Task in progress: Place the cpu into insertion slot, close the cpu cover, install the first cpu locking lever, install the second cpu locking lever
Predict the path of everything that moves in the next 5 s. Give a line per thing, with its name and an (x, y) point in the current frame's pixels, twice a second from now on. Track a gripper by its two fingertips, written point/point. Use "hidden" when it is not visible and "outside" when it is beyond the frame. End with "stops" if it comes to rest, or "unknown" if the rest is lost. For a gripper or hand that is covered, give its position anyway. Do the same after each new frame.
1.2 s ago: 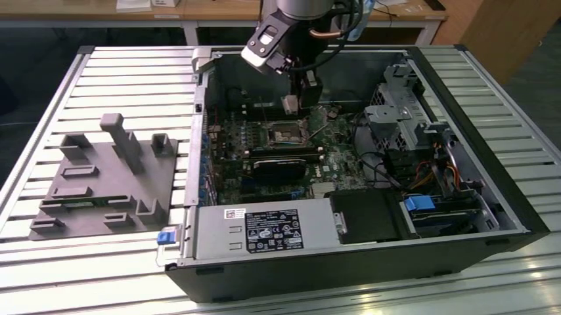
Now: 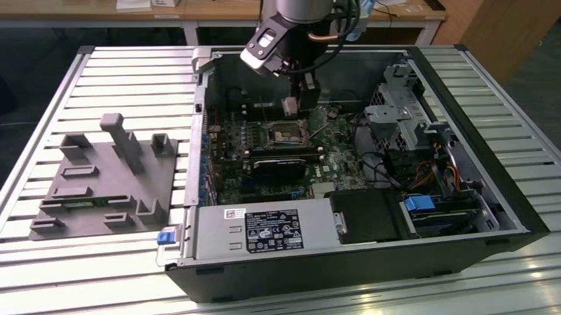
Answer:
CPU chip: (296, 113) (296, 114) (296, 116) (295, 117) (295, 119) (294, 122) (293, 124) (292, 126) stops
gripper: (303, 117)/(298, 100) (303, 118)/(298, 101) (302, 120)/(298, 103) (302, 122)/(298, 105) (302, 124)/(297, 107) (301, 127)/(297, 110) (300, 129)/(296, 112) (298, 130)/(294, 114) stops

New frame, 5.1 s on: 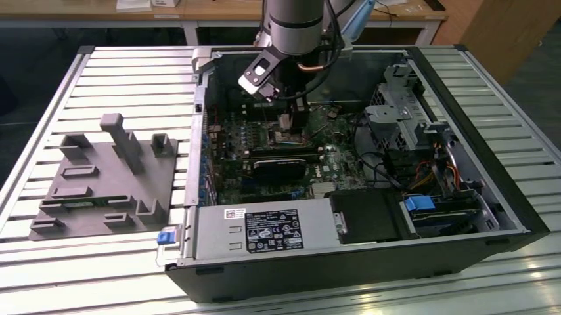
gripper: (296, 132)/(293, 116) (294, 133)/(291, 117) (293, 135)/(290, 119) (293, 136)/(290, 120) (293, 137)/(290, 122) (292, 139)/(289, 123) stops

